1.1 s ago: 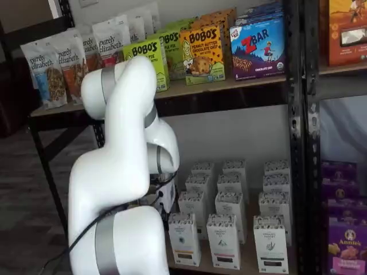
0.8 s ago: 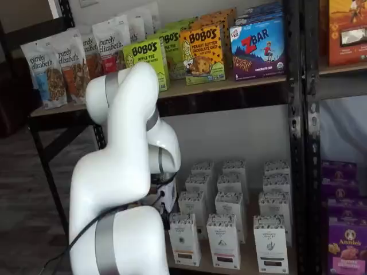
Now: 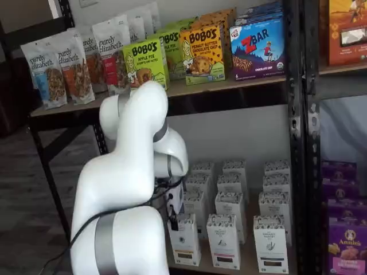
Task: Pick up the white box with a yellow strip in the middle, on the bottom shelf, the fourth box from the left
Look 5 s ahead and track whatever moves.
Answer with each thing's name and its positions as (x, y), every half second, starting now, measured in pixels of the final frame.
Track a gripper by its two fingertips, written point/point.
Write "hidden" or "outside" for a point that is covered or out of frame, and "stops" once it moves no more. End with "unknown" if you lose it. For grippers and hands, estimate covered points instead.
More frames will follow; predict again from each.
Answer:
gripper: (175, 224)/(180, 208) (177, 223)/(182, 208) (177, 221)/(182, 205) (176, 223)/(181, 208) (178, 226)/(183, 211) (178, 227)/(183, 212) (179, 226)/(184, 210) (180, 229)/(185, 213) (181, 231)/(186, 215) (182, 230)/(186, 219) (183, 230)/(186, 221)

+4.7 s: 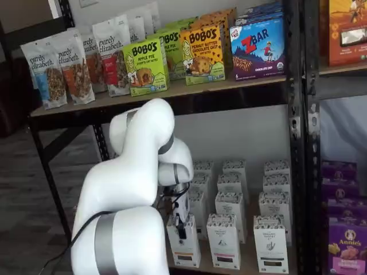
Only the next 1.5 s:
gripper: (182, 231)/(186, 220) (183, 230)/(186, 222) (182, 231)/(184, 223) (177, 235)/(179, 226)

